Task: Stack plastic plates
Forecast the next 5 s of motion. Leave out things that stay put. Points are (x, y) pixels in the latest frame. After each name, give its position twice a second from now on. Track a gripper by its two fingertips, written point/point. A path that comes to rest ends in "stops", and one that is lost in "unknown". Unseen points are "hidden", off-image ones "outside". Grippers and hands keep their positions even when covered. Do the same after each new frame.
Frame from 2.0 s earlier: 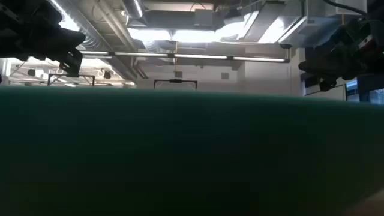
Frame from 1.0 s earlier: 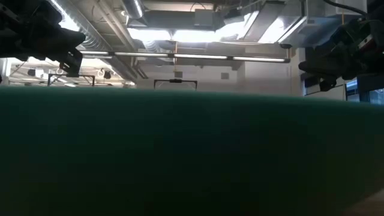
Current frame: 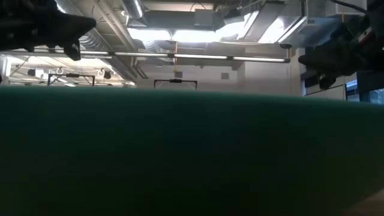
large green plate: (168, 159) (168, 159) (168, 159) (168, 158) (168, 158) (174, 149) (189, 129) (204, 108) (223, 129) (213, 120) (188, 99)
robot's left gripper: (95, 22)/(95, 22) (93, 7)/(93, 7) (92, 2)/(92, 2) (91, 2)/(91, 2) (92, 2)/(92, 2) (94, 6)/(94, 6) (94, 6)/(94, 6) (93, 4)/(93, 4) stops
robot's right gripper: (303, 56)/(303, 56) (293, 51)/(293, 51) (260, 54)/(260, 54) (236, 72)/(236, 72) (235, 92)/(231, 101) (244, 111)/(242, 122) (241, 135)/(239, 140) (233, 134)/(233, 135) (219, 98)/(219, 98) (208, 55)/(208, 55) (211, 84)/(211, 84)

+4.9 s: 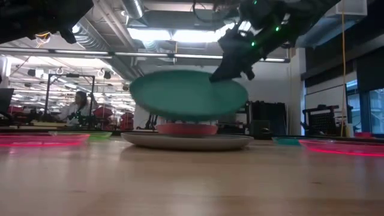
large green plate: (188, 95) (188, 112) (188, 126) (188, 130) stops
opaque coral plate: (187, 130) hidden hidden hidden hidden hidden hidden (195, 116) (186, 81) (186, 93) (191, 107)
robot's left gripper: (93, 3)/(93, 3) (93, 3)/(93, 3) (93, 3)/(93, 3) (93, 4)/(93, 4) (94, 4)/(94, 4) (94, 6)/(94, 6) (94, 7)/(94, 7) (94, 7)/(94, 7) (93, 4)/(93, 4) (102, 2)/(102, 2) (112, 6)/(112, 6)
robot's right gripper: (213, 77)/(213, 77) (209, 104)/(209, 104) (208, 115)/(208, 115) (208, 109)/(212, 109) (217, 115)/(218, 110) (215, 133)/(213, 125) (211, 136)/(210, 132) (212, 122)/(212, 122) (197, 76)/(197, 76) (221, 90)/(221, 90) (224, 106)/(223, 106)

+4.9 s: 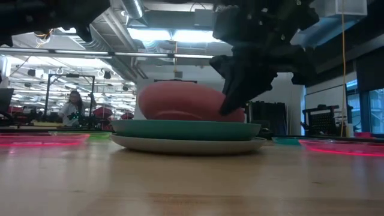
translucent pink plate: (347, 148) (347, 148) (347, 148) (347, 148) (347, 148) (341, 145) (333, 142) (318, 135) (266, 94) (212, 79) (204, 95)
robot's left gripper: (111, 4)/(111, 4) (113, 5)/(113, 5) outside (137, 4)/(137, 4) (143, 13)/(143, 13) stops
robot's right gripper: (225, 107)/(224, 107) (231, 98)/(222, 96) (291, 57)/(276, 61) (339, 119)/(329, 117) (352, 141)/(345, 137) (356, 150)/(350, 146) (350, 147)/(349, 146) (331, 123)/(330, 123) (282, 73)/(282, 73) (231, 56)/(231, 56) (209, 77)/(209, 77)

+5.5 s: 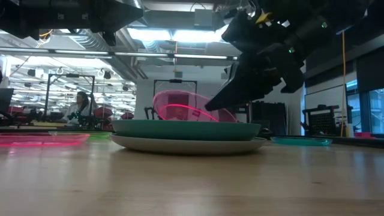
translucent teal plate: (301, 142) (301, 142) (301, 142) (301, 142) (301, 142) (301, 142) (301, 142) (297, 141) (276, 134) (241, 101) (213, 85)
robot's right gripper: (209, 103)/(209, 103) (209, 103)/(209, 103) (216, 95)/(213, 96) (262, 85)/(257, 86) (285, 100)/(283, 95) (296, 134)/(297, 129) (298, 143)/(299, 139) (297, 141)/(297, 141) (274, 129)/(274, 129) (243, 89)/(243, 89) (222, 52)/(222, 52)

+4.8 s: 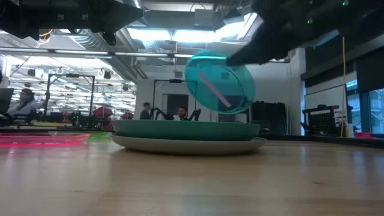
translucent teal plate: (220, 82) (202, 91) (203, 101) (197, 108) hidden hidden hidden hidden hidden hidden hidden
translucent orange plate: hidden hidden hidden hidden hidden hidden hidden hidden hidden (370, 137) (314, 119)
robot's right gripper: (229, 58)/(229, 58) (217, 68)/(217, 68) (217, 82)/(217, 82) (221, 77)/(218, 79) (284, 78)/(276, 83) outside/(380, 102) outside outside outside outside (289, 78)/(289, 79)

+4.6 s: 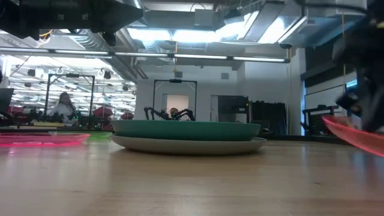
translucent orange plate: (370, 137) (300, 115) (231, 93) (197, 106) (182, 119) hidden hidden hidden hidden hidden hidden
translucent pink plate: (40, 140) (40, 140) (40, 140) (40, 140) (40, 140) (40, 140) (40, 140) (40, 140) (40, 140) (43, 138) (53, 136)
robot's left gripper: (144, 14)/(144, 14) (144, 14)/(144, 14) (144, 14)/(144, 14) (144, 14)/(144, 14) (144, 15)/(144, 15) (143, 50)/(143, 50) (123, 93)/(123, 93) (132, 99)/(131, 99) (89, 116)/(87, 114) (72, 133)/(69, 135) (69, 141)/(65, 144)
robot's right gripper: (371, 125)/(371, 125) (278, 72)/(278, 72) (243, 77)/(243, 77) (222, 100)/(222, 100) (210, 106)/(214, 109) (221, 71)/(221, 76) (220, 95)/(220, 94) stops

